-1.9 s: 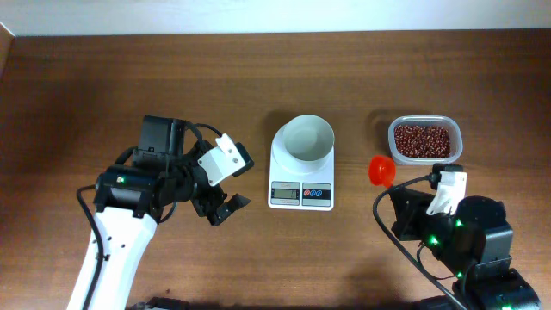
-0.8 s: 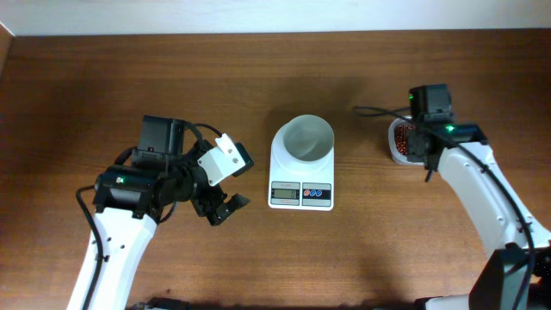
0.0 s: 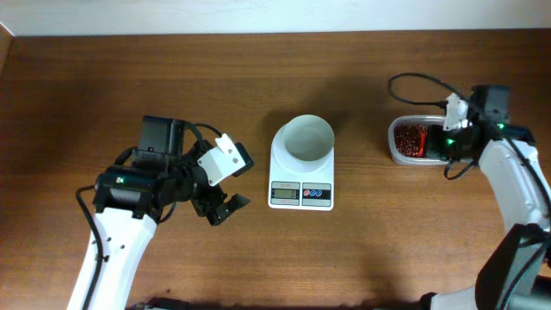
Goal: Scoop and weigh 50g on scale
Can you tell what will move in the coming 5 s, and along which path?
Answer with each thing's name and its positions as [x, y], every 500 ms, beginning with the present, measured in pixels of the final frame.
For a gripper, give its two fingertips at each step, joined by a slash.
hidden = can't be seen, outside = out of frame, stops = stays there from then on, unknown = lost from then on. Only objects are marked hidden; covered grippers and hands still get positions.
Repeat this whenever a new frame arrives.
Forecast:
orange measuring scoop: [426, 141] [438, 146] [440, 143] [442, 141] [449, 136] [440, 130] [398, 130] [349, 132] [331, 130] stops
robot's right gripper: [425, 145]/[426, 145] [440, 147]/[440, 147] [447, 144]/[447, 144] [445, 143]/[445, 143] [463, 143]/[463, 143] [459, 137]/[459, 137] [391, 136]/[391, 136] [348, 138]/[348, 138] [348, 128]/[348, 128] stops

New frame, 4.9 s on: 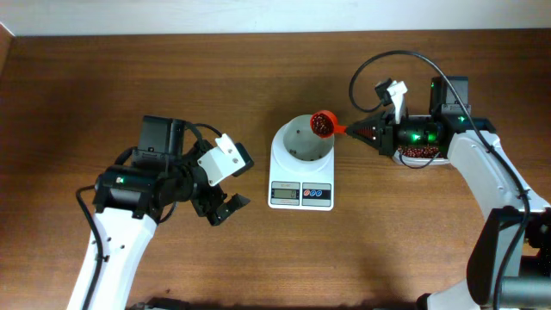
orange measuring scoop: [331, 127] [326, 131] [321, 131] [322, 130] [325, 127] [325, 127] [324, 128] [323, 128] [321, 130] [320, 129] [319, 125]
robot's right gripper: [348, 128]/[348, 128] [334, 136]/[334, 135] [335, 133]/[335, 133] [336, 131]/[336, 131] [339, 129]/[339, 129] [339, 126]/[339, 126] [339, 129]/[339, 129] [337, 130]/[337, 130] [337, 132]/[337, 132] [335, 129]/[335, 129] [335, 126]/[335, 126]

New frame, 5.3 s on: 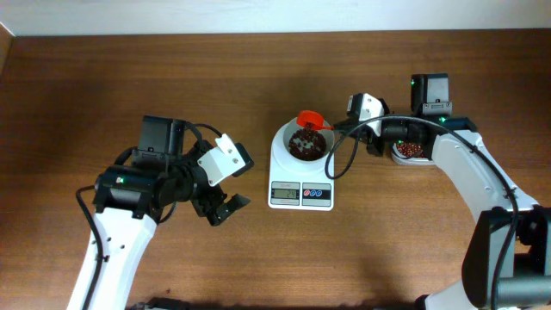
orange measuring scoop: [319, 123] [349, 99] [400, 120] [439, 138] [428, 142] [435, 141] [440, 136] [432, 131] [405, 125] [371, 127] [337, 128]
robot's right gripper: [335, 126]/[335, 126] [368, 107]/[368, 107] [444, 134]/[444, 134] [442, 143]/[442, 143] [424, 144]/[424, 144] [439, 145]/[439, 146] [455, 145]/[455, 145] [452, 136]/[452, 136] [396, 132]/[396, 132] [348, 134]/[348, 134] [337, 133]/[337, 133]

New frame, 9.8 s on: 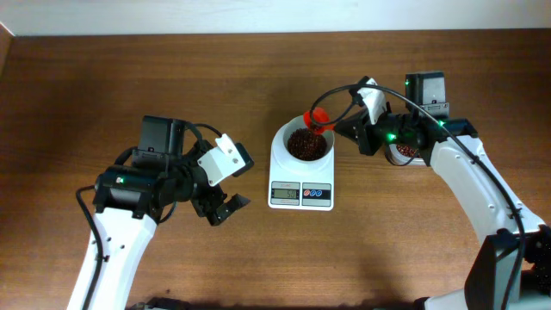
orange measuring scoop: [324, 123] [319, 123] [417, 123] [437, 142] [457, 161] [411, 197] [388, 214] [391, 236] stops
robot's right gripper: [336, 126]/[336, 126] [334, 125]/[334, 125] [429, 130]/[429, 130] [437, 137]/[437, 137] [452, 150]/[453, 150] [403, 215]/[403, 215] [396, 216]/[396, 216] [393, 213]/[419, 238] [383, 177]/[404, 189] [381, 188]/[402, 206] [373, 210]/[402, 206]

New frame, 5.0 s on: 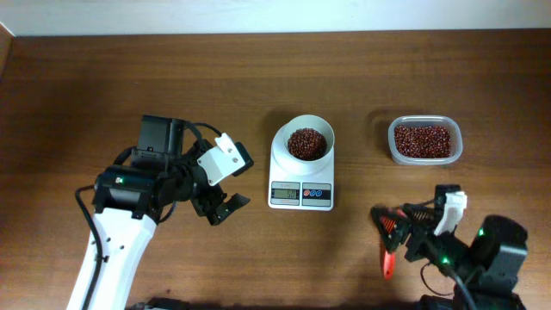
robot's right gripper: [373, 210]/[402, 206] [379, 214]/[414, 209] [386, 207]/[425, 202] [397, 201]/[440, 200] [412, 200]/[460, 203] [414, 216]/[462, 219] [416, 208]/[465, 208] [397, 188]/[442, 184] [402, 183]/[448, 178] [393, 189]/[438, 183] [393, 189]/[438, 183]

